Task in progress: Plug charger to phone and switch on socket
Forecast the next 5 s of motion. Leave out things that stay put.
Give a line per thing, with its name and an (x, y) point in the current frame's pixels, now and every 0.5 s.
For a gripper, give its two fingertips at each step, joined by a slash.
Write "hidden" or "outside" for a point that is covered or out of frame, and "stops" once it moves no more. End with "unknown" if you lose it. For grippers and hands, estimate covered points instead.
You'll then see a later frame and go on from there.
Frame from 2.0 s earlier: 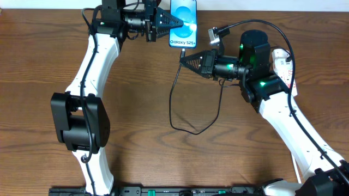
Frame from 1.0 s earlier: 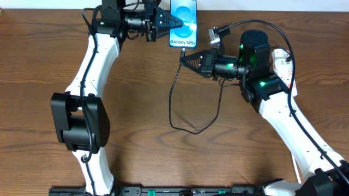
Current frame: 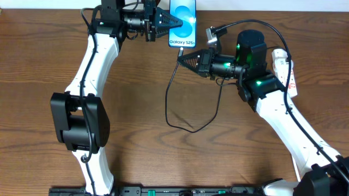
robot's right gripper: (179, 60)/(179, 60) (179, 59)/(179, 59) (180, 59)/(180, 59) (182, 59)/(182, 59) (182, 59)/(182, 59) (183, 58)/(183, 58) (184, 57)/(184, 57) (187, 53)/(187, 53) (183, 61)/(183, 61) stops

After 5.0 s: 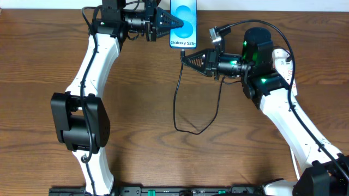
blue-screen smartphone: (183, 22) (183, 22) (183, 21) (182, 20) (182, 20) (182, 20) (182, 22) (183, 24) (180, 51) (179, 75) (182, 84)
black charger cable: (212, 90) (212, 90) (212, 90) (212, 89) (212, 88) (212, 88) (212, 89) (211, 91) (211, 103) (217, 113) (222, 116)
robot's left gripper: (182, 23)/(182, 22) (182, 23)/(182, 22) (182, 23)/(182, 22) (182, 23)/(182, 22) (181, 22)/(181, 21) (181, 22)/(181, 22) (182, 23)/(182, 22) (182, 24)/(182, 23) (180, 53)/(180, 52) (178, 77)/(178, 77) (184, 87)/(184, 87)
robot's right gripper: (183, 61)/(183, 61) (183, 60)/(183, 60) (183, 59)/(183, 59) (183, 58)/(183, 58) (183, 55)/(183, 55) (185, 51)/(185, 51) (183, 47)/(188, 55) (185, 48)/(191, 61) (202, 64)/(214, 78) (208, 70)/(225, 84) (209, 72)/(225, 85)

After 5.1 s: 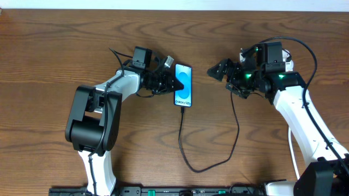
blue-screen smartphone: (183, 85) (182, 88) (181, 89) (179, 90) (177, 91) (168, 89) stops
robot's left gripper: (182, 87)/(183, 87) (181, 90)/(182, 90) (180, 91)/(183, 90) (179, 93)/(185, 90) (174, 94)/(188, 88) (158, 91)/(172, 83) (134, 96)/(153, 89) (97, 77)/(121, 67) stops
robot's right gripper: (209, 72)/(225, 85) (209, 72)/(225, 85) (209, 73)/(225, 87) (209, 73)/(225, 87) (210, 76)/(228, 90) (216, 81)/(236, 95) (222, 89)/(243, 102) (252, 77)/(279, 92) (304, 56)/(330, 76) (322, 67)/(344, 88) (303, 74)/(320, 94)

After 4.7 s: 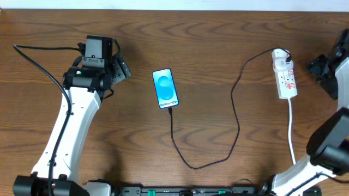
robot's right gripper: (316, 72)/(336, 93) (303, 70)/(319, 90) (298, 71)/(312, 91) (295, 71)/(308, 92) (294, 72)/(307, 92) (293, 71)/(305, 92) (289, 73)/(301, 94) (299, 78)/(313, 101) (294, 77)/(314, 100) (277, 104)/(299, 124) (272, 107)/(294, 126)

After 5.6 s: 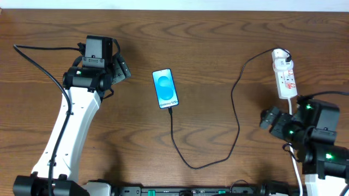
robot's left gripper: (95, 78)/(120, 68) (95, 78)/(120, 68) (95, 78)/(120, 68) (95, 78)/(120, 68) (95, 78)/(120, 68) (95, 78)/(120, 68) (95, 78)/(120, 68) (95, 82)/(119, 72) (88, 104)/(113, 92) (98, 104)/(125, 101) (105, 110)/(131, 113)
robot's right gripper: (263, 112)/(289, 125) (241, 112)/(268, 108) (238, 116)/(266, 107) (242, 114)/(272, 107) (248, 112)/(278, 110) stops

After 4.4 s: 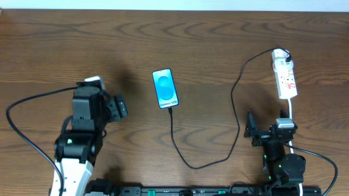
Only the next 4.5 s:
robot's left gripper: (95, 103)/(121, 98) (104, 107)/(130, 110) (106, 111)/(132, 114) (104, 111)/(130, 115) (101, 110)/(128, 112) (97, 111)/(124, 112) stops

